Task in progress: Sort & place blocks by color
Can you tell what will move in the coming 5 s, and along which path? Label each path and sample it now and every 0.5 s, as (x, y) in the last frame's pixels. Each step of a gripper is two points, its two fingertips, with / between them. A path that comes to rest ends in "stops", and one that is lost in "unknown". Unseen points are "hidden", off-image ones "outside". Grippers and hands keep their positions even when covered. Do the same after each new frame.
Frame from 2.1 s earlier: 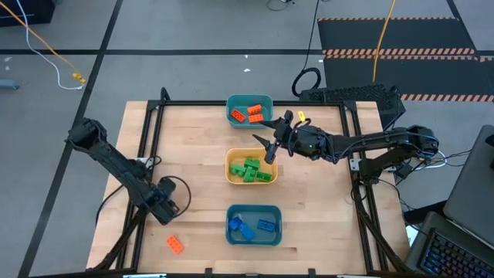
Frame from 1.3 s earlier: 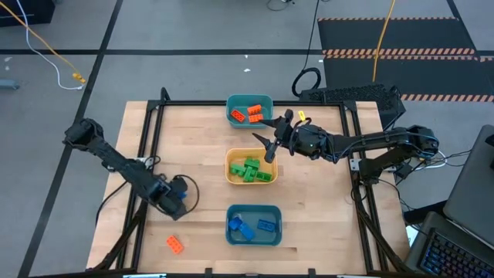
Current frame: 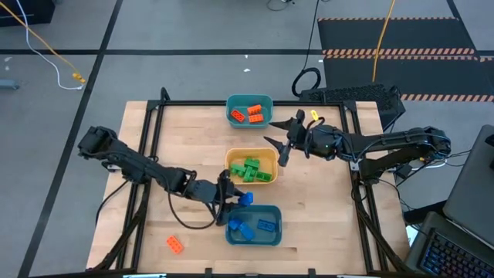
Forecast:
blue block: (245, 199) (250, 209) (252, 216) (254, 223) stops
robot's left gripper: (247, 197)/(247, 205) (249, 205)/(249, 214) (252, 209)/(251, 218) (254, 203)/(253, 219) (226, 206)/(226, 220) (196, 228)/(194, 238) (183, 239)/(178, 252) (180, 236)/(173, 251) (177, 235)/(170, 250) (177, 238)/(172, 247) (190, 229)/(186, 236)
robot's right gripper: (264, 136)/(270, 124) (266, 142)/(271, 130) (267, 153)/(271, 140) (269, 157)/(273, 144) stops

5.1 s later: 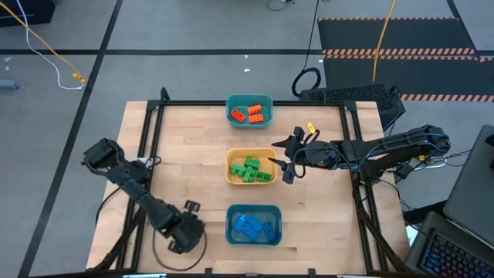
orange block: hidden hidden (232, 138) (238, 106) (242, 106) (242, 113) stops
robot's left gripper: (195, 225)/(192, 233) (214, 201)/(213, 208) (225, 133)/(226, 141) (234, 103)/(236, 109) (239, 98)/(242, 105) (236, 99)/(241, 111) (232, 112)/(235, 121) (227, 155)/(227, 155) (211, 169)/(211, 169) (203, 178)/(203, 178) (202, 179)/(202, 179)
robot's right gripper: (268, 158)/(272, 145) (268, 158)/(272, 145) (268, 158)/(272, 145) (268, 158)/(272, 145) (268, 152)/(272, 139) (268, 148)/(272, 137) (273, 148)/(278, 136) (295, 152)/(298, 143) (299, 162)/(299, 161) (302, 165)/(302, 164) (304, 164)/(304, 164)

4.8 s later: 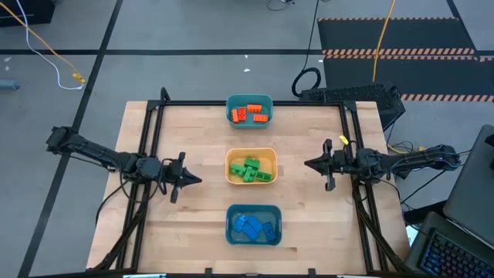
robot's left gripper: (202, 181)/(202, 181) (198, 176)/(198, 176) (196, 177)/(196, 177) (197, 169)/(197, 169) stops

